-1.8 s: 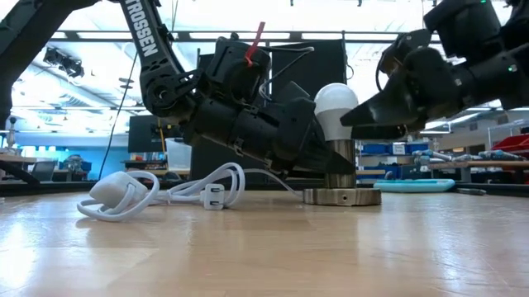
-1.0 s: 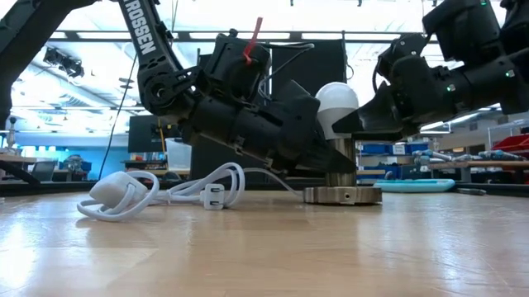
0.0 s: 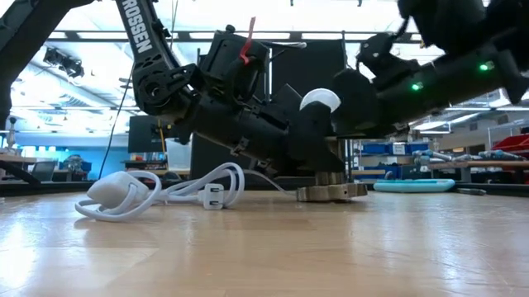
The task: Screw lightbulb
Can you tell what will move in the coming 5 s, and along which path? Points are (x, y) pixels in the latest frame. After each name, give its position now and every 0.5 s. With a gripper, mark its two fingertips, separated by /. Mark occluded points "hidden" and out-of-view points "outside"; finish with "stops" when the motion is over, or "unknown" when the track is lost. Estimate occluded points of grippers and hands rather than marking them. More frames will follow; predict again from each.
white light bulb: (322, 115) (318, 116) (330, 110) (341, 102) (342, 99) (341, 97) (339, 95) (338, 92) (333, 99) (327, 107) (325, 111)
metal lamp base with socket: (330, 176) (326, 177) (337, 177) (346, 177) (346, 177) (346, 176) (346, 174) (346, 172) (340, 174) (334, 176) (331, 177)
robot's left gripper: (321, 179)/(336, 175) (319, 179)/(334, 176) (325, 184)/(338, 181) (346, 186)/(350, 182) (348, 186)/(349, 181) (350, 183)/(348, 176) (350, 181)/(347, 174) (350, 182)/(349, 174) (346, 185)/(352, 179) (332, 183)/(345, 180) (322, 180)/(337, 179)
robot's right gripper: (316, 129)/(327, 132) (314, 133)/(327, 134) (321, 144)/(339, 142) (377, 121)/(366, 136) (346, 126)/(330, 140) (339, 105)/(315, 127) (339, 106)/(319, 124) (335, 112)/(320, 125) (333, 123)/(326, 132) (323, 135)/(330, 138) (309, 136)/(322, 137)

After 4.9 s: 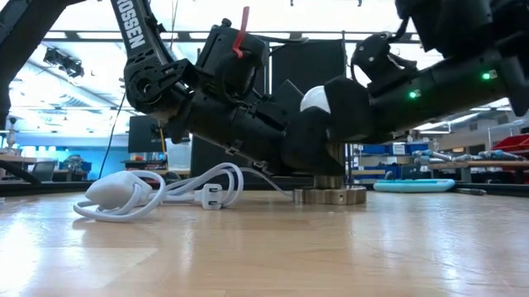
white light bulb: (323, 112) (333, 106) (342, 100) (342, 100) (342, 101) (343, 103) (343, 108) (341, 110) stops
metal lamp base with socket: (329, 177) (338, 177) (346, 177) (346, 176) (346, 174) (346, 174) (345, 177) (344, 177) stops
white power cord with plug and switch: (162, 192) (164, 192) (165, 192) (165, 192) (165, 192) (167, 192) (172, 192) stops
robot's left gripper: (322, 180)/(337, 179) (327, 181)/(341, 180) (348, 184)/(352, 179) (348, 182)/(342, 172) (348, 184)/(346, 175) (342, 188)/(349, 182) (334, 188)/(346, 182) (332, 188)/(345, 184) stops
robot's right gripper: (310, 135)/(323, 137) (315, 136)/(327, 141) (359, 126)/(348, 135) (342, 104)/(322, 120) (335, 109)/(321, 121) (329, 128)/(325, 136) (330, 129)/(334, 136) (324, 127)/(331, 137) (330, 135)/(337, 141) (338, 147)/(345, 151) (342, 131)/(347, 137)

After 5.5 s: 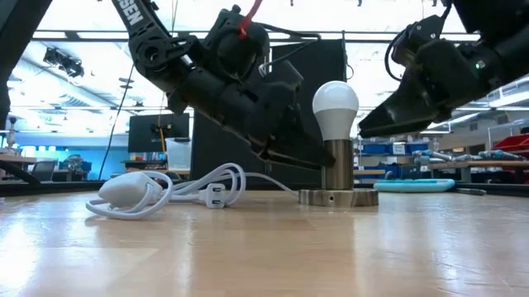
robot's left gripper: (322, 167)/(332, 163) (328, 168)/(340, 165) (334, 167)/(346, 166) (332, 173)/(343, 172) (333, 173)/(344, 172) (335, 171)/(345, 170) (335, 170)/(346, 168) (333, 170)/(345, 168) (329, 174)/(341, 173) stops
robot's right gripper: (361, 126)/(361, 134) (339, 133)/(342, 141) (337, 131)/(340, 140) (396, 146)/(389, 154) (425, 94)/(413, 107) (394, 115)/(392, 126) (358, 124)/(362, 132) (330, 118)/(337, 127) (347, 132)/(354, 137) (336, 120)/(342, 128) (322, 129)/(327, 133)

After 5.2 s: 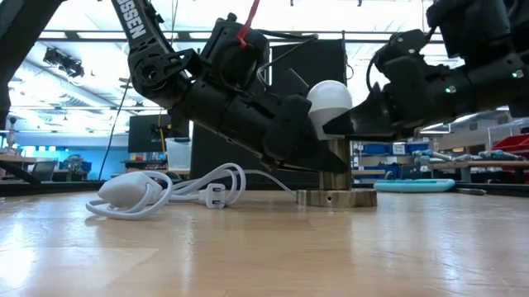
white light bulb: (330, 109) (337, 100) (338, 101) (334, 106) (329, 111) (328, 112) (332, 110) (334, 107) (336, 104) (336, 104) (330, 110)
robot's left gripper: (333, 174)/(343, 172) (345, 169)/(349, 167) (344, 171)/(348, 168) (335, 175)/(345, 172) (327, 174)/(341, 171) (326, 173)/(340, 170) (331, 174)/(342, 173) (346, 169)/(348, 167) (347, 167)/(350, 164) (338, 172)/(347, 170) (327, 174)/(339, 173)
robot's right gripper: (325, 130)/(328, 135) (341, 119)/(329, 127) (352, 132)/(337, 149) (342, 118)/(345, 131) (318, 123)/(334, 133) (316, 132)/(330, 138) (320, 138)/(327, 142) (341, 124)/(332, 130) (339, 119)/(323, 129) (349, 119)/(341, 132) (338, 119)/(349, 128)

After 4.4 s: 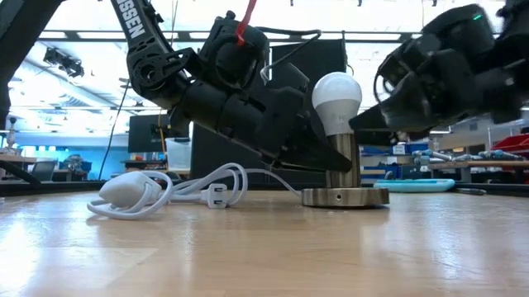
white light bulb: (337, 102) (331, 108) (326, 112) (325, 112) (326, 111) (325, 111) (337, 104) (349, 95) (340, 96) (334, 103) (333, 104)
metal lamp base with socket: (344, 176) (336, 177) (330, 177) (329, 177) (330, 177) (330, 177) (340, 177) (352, 175) (350, 176) (338, 177) (336, 177)
white power cord with plug and switch: (171, 191) (171, 191) (170, 191) (169, 191) (169, 191) (169, 191) (169, 191) (158, 193) (140, 195) stops
robot's left gripper: (340, 172)/(348, 169) (329, 174)/(341, 173) (323, 174)/(337, 173) (322, 175)/(336, 174) (324, 175)/(337, 174) (324, 176)/(337, 174) (333, 177)/(343, 177) (348, 169)/(350, 168) (346, 169)/(351, 166) (329, 186)/(338, 188) (332, 177)/(342, 177)
robot's right gripper: (349, 126)/(336, 140) (340, 117)/(349, 127) (315, 135)/(332, 142) (311, 141)/(328, 144) (307, 137)/(322, 140) (306, 138)/(320, 140) (312, 137)/(320, 141) (336, 119)/(322, 127) (327, 122)/(313, 129) (323, 137)/(314, 145) (348, 133)/(339, 141)

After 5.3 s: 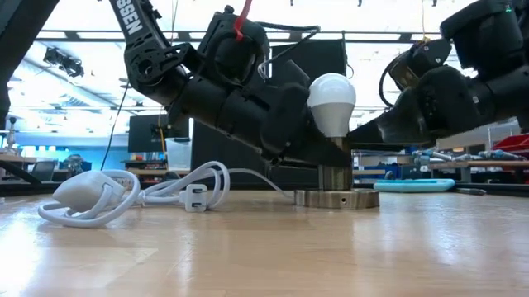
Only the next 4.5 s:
robot's left gripper: (337, 167)/(349, 163) (333, 170)/(342, 170) stops
robot's right gripper: (347, 139)/(342, 145) (333, 122)/(332, 132) (316, 120)/(323, 129) (320, 131)/(325, 137) (315, 134)/(319, 139) (315, 134)/(316, 138) (328, 126)/(315, 132) (325, 130)/(311, 141) (360, 115)/(346, 129) (378, 135)/(373, 145)

